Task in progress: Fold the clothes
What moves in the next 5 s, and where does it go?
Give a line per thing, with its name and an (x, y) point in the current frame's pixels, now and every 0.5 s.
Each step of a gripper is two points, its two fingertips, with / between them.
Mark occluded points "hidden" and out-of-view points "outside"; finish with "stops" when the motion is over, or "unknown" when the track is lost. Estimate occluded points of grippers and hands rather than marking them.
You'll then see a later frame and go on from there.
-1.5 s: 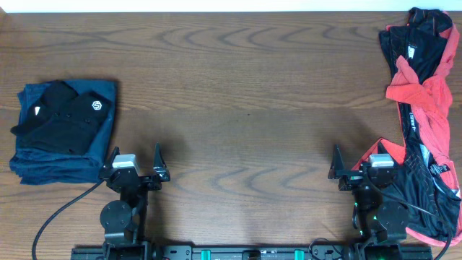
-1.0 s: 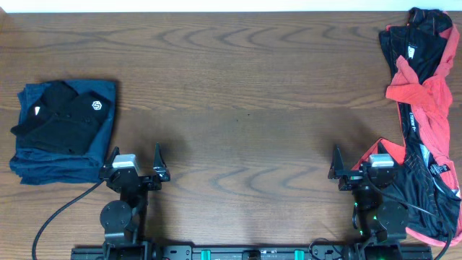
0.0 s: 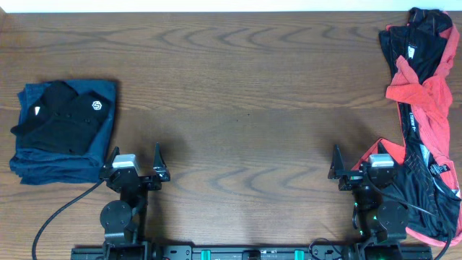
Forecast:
robot's left gripper: (119, 147)/(157, 144) (119, 147)/(157, 144) (120, 148)/(157, 144) (125, 149)/(161, 145) (135, 151)/(170, 144) (139, 163)/(173, 155) stops
robot's right gripper: (337, 145)/(378, 144) (337, 145)/(378, 144) (337, 147)/(376, 147) (343, 125)/(386, 124) (345, 75)/(387, 69) (402, 94)/(438, 98) (405, 98)/(436, 104) (423, 103)/(423, 103) outside outside (383, 129)/(403, 139)

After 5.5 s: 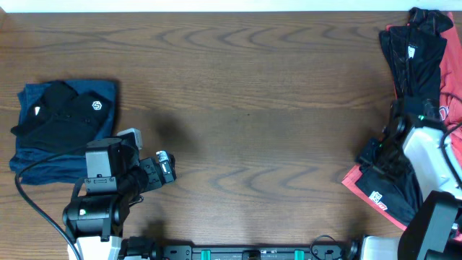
black patterned jersey: (414, 126) (414, 126) (414, 126) (414, 124) (412, 118) (400, 102) (368, 94) (347, 91) (340, 90) stops
robot's left gripper: (139, 165)/(173, 157) (139, 165)/(173, 157) (139, 165)/(173, 157) (139, 165)/(173, 157) (139, 165)/(173, 157) (139, 165)/(173, 157) (139, 166)/(173, 157) (138, 162)/(172, 154) (153, 142)/(184, 131) (225, 134)/(251, 126) (267, 141)/(290, 133)
robot's right gripper: (360, 164)/(378, 175) (360, 176)/(378, 189) (359, 182)/(375, 194) (366, 187)/(368, 190) (369, 181)/(369, 181) (319, 100)/(319, 100) (239, 101)/(239, 101) (222, 107)/(247, 92) (326, 98)/(365, 102) (351, 111)/(389, 122) (351, 114)/(389, 125)

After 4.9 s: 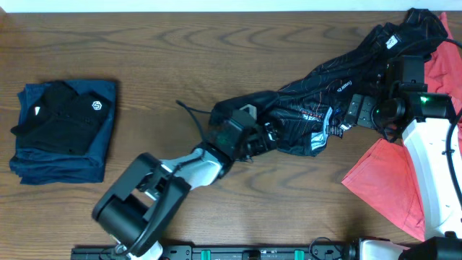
black patterned jersey: (340, 90) (340, 90) (340, 90) (337, 89) (289, 90) (250, 92) (245, 92) stops
robot's left gripper: (263, 140)/(287, 133) (269, 140)/(282, 135) (268, 137)/(281, 132) (272, 137)/(272, 137) (172, 102)/(173, 102) (161, 94)/(187, 80) (226, 87)/(252, 78) (241, 87)/(259, 71) (243, 88)/(252, 77) (237, 86)/(245, 74) (240, 88)/(248, 77)
robot's right gripper: (351, 114)/(389, 125) (351, 115)/(389, 125) (351, 116)/(389, 127) (351, 117)/(389, 128) (352, 119)/(391, 130) (352, 119)/(391, 130) (352, 120)/(391, 131) (350, 122)/(388, 133) (349, 123)/(387, 133) stops

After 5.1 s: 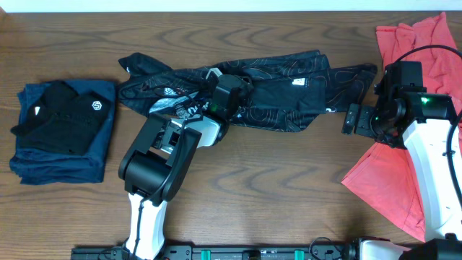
black patterned jersey: (245, 92) (242, 95) (239, 98) (237, 102) (241, 111) (241, 115) stops
robot's left gripper: (241, 87)/(248, 76) (248, 85)/(249, 84) (249, 93)/(249, 92) (189, 172)/(190, 172) (154, 169)/(154, 169) (147, 168)/(147, 168) stops
robot's right gripper: (347, 125)/(385, 136) (347, 125)/(385, 136) (347, 124)/(385, 134) (347, 119)/(385, 130) (342, 122)/(378, 133) (338, 133)/(370, 148) (338, 136)/(365, 150) (344, 140)/(356, 147) (354, 140)/(369, 150) (358, 141)/(373, 152) (360, 138)/(378, 151)

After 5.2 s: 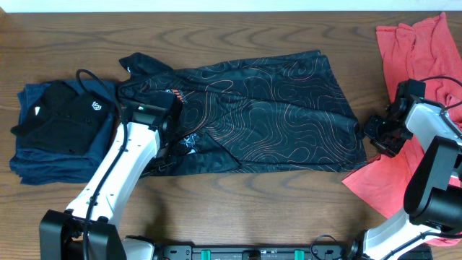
robot's left gripper: (146, 169)/(147, 169) (146, 169)/(147, 169) (146, 169)/(147, 169) (146, 169)/(147, 169) (146, 169)/(147, 169) (146, 168)/(147, 168) (147, 167)/(148, 167) (147, 166)/(148, 166) (141, 178)/(162, 171) (153, 192)/(174, 182) (155, 196)/(173, 181)
robot's right gripper: (359, 138)/(377, 150) (351, 146)/(369, 158) (350, 150)/(368, 161) (343, 160)/(361, 173) (354, 163)/(354, 163) (355, 153)/(355, 153) (367, 147)/(367, 147) stops

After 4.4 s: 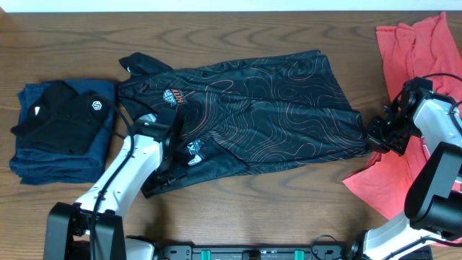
robot's left gripper: (152, 191)/(174, 181) (157, 195)/(174, 181) (151, 196)/(167, 180) (154, 194)/(164, 184) (157, 189)/(157, 188) (145, 200)/(169, 176) (155, 189)/(166, 178) (161, 185)/(162, 184) (152, 186)/(170, 166) (156, 193)/(172, 170) (158, 185)/(171, 168)

